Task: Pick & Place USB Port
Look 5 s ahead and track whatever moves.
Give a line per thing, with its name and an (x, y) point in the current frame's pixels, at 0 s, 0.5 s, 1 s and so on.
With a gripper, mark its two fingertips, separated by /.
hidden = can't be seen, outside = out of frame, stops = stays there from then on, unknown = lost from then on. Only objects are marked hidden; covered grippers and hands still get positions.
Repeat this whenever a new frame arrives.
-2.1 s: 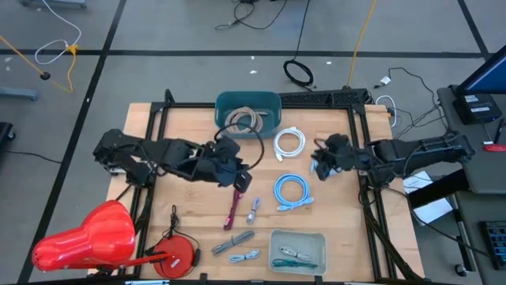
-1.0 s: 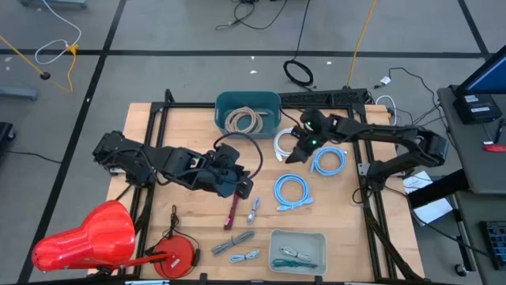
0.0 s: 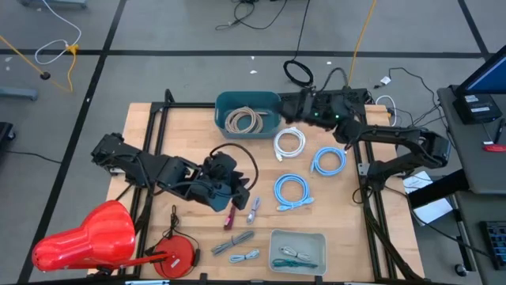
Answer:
white coiled cable: (289, 143) (289, 143) (289, 143) (289, 143) (289, 143) (289, 143) (285, 149) (285, 155) (281, 157) (267, 128) (253, 105)
large blue coiled cable: (293, 192) (293, 192) (293, 192) (293, 192) (293, 192) (293, 192) (293, 192) (294, 195) (297, 203) stops
robot's left gripper: (244, 174)/(250, 179) (232, 166)/(237, 172) (227, 157)/(232, 164) (227, 155)/(232, 162) (225, 158)/(230, 164) (226, 156)/(230, 163) (225, 157)/(230, 163) (226, 157)/(231, 163) (226, 157)/(231, 163) (227, 151)/(232, 157) (225, 148)/(230, 154)
robot's right gripper: (273, 102)/(271, 104) (285, 87)/(288, 87) (297, 133)/(304, 129) (289, 145)/(299, 137) (299, 140)/(310, 135) (297, 147)/(308, 144) (295, 147)/(302, 145) (296, 150)/(298, 149) (292, 153)/(293, 153) (283, 133)/(284, 133) (264, 98)/(265, 98)

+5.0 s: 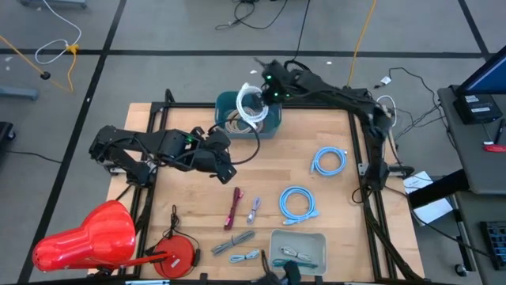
white coiled cable: (252, 104) (257, 114) (262, 112) (262, 117) (262, 120) stops
robot's left gripper: (224, 149)/(229, 155) (218, 150)/(223, 156) (218, 150)/(223, 156) (218, 150)/(223, 156) (222, 150)/(228, 155) (220, 154)/(226, 160) (213, 155)/(218, 161) (212, 154)/(218, 160) (212, 156)/(218, 162) (213, 151)/(219, 157) (220, 176)/(226, 180)
robot's right gripper: (264, 99)/(265, 99) (269, 106)/(270, 106) (274, 105)/(274, 104) (264, 105)/(271, 103) (258, 103)/(266, 99) (255, 120)/(255, 120) (252, 125)/(252, 125) (254, 126)/(254, 126) (257, 129)/(257, 129) (252, 108)/(252, 108) (286, 118)/(286, 118)

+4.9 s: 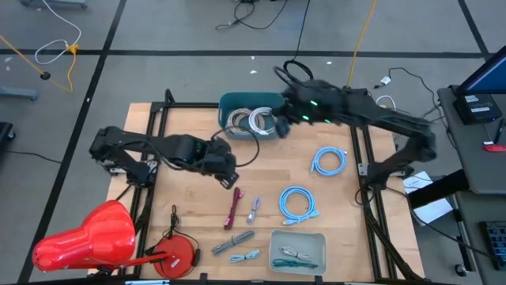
maroon cable bundle: (233, 208) (233, 208) (234, 209) (256, 198) (278, 191) (292, 220) (297, 238) (297, 239) (298, 240) (296, 245) (296, 245)
robot's left gripper: (221, 164)/(226, 169) (222, 196)/(229, 200) (227, 212)/(237, 219) (236, 209)/(236, 209) (276, 192)/(276, 192) (290, 234)/(290, 235) (287, 244)/(287, 245) (286, 244)/(286, 244) (288, 244)/(288, 246) (289, 233)/(290, 241) (279, 208)/(282, 214)
robot's right gripper: (271, 113)/(271, 113) (318, 141)/(319, 140) (324, 166)/(326, 162) (320, 169)/(321, 164) (310, 180)/(310, 176) (309, 197)/(306, 195) (313, 188)/(309, 187) (310, 187)/(307, 186) (311, 186)/(308, 184) (311, 186)/(308, 185) (310, 196)/(309, 194)

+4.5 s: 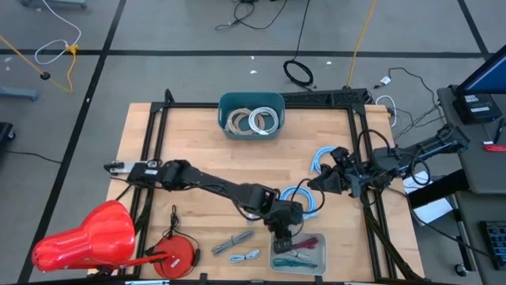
lavender cable bundle: (253, 211) (253, 211) (253, 211) (253, 211) (253, 211) (253, 211) (253, 211) (267, 212) (285, 218) (289, 235) (293, 236)
robot's left gripper: (289, 233)/(290, 241) (279, 208)/(282, 214) (240, 197)/(245, 200) (248, 203)/(253, 206) (251, 204)/(257, 208) (249, 210)/(254, 214) (250, 207)/(256, 211) (255, 208)/(256, 208) (287, 225)/(287, 226) (290, 244)/(290, 244) (290, 238)/(290, 239)
robot's right gripper: (311, 186)/(308, 185) (310, 196)/(309, 194) (314, 197)/(314, 195) (313, 197)/(313, 194) (312, 197)/(313, 194) (312, 197)/(313, 194) (316, 194)/(317, 191) (316, 193)/(317, 190) (313, 194)/(314, 191) (311, 187)/(312, 185) (311, 188)/(313, 185)

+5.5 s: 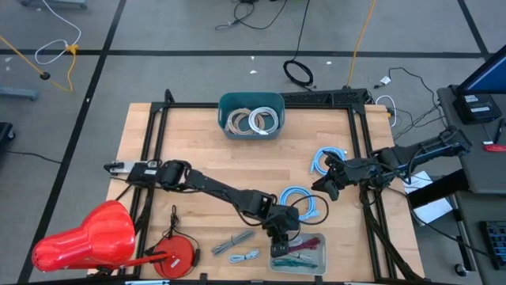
smaller blue coiled cable: (329, 161) (329, 161) (329, 161) (329, 161) (329, 161) (329, 161) (329, 161) (327, 160) (315, 152) (275, 118) (263, 116)
robot's left gripper: (288, 243)/(288, 246) (288, 235)/(289, 243) (294, 198)/(296, 206) (268, 194)/(269, 203) (251, 183)/(253, 193) (249, 176)/(252, 185) (246, 178)/(248, 187) (243, 181)/(246, 191) (243, 176)/(247, 185) (226, 158)/(233, 164) (213, 166)/(220, 172)
robot's right gripper: (312, 188)/(314, 185) (314, 188)/(316, 185) (316, 179)/(319, 173) (323, 164)/(327, 159) (317, 151)/(323, 152) (321, 158)/(328, 161) (315, 155)/(323, 157) (316, 156)/(318, 156) (303, 153)/(304, 154) (265, 118)/(266, 118) (248, 114)/(249, 114)

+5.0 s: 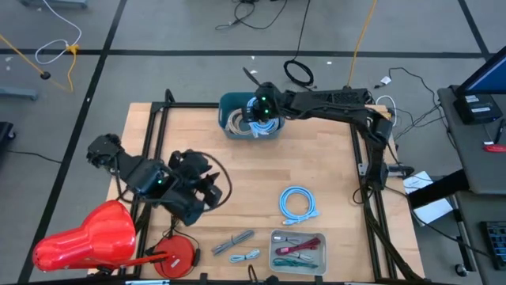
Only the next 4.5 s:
robot's right gripper: (248, 114)/(249, 114) (251, 113)/(253, 113) (247, 113)/(252, 112) (242, 108)/(246, 107) (256, 117)/(258, 116) (247, 126)/(247, 126) (248, 132)/(248, 132) (252, 124)/(252, 124) (254, 125)/(254, 125) (255, 128)/(255, 128)

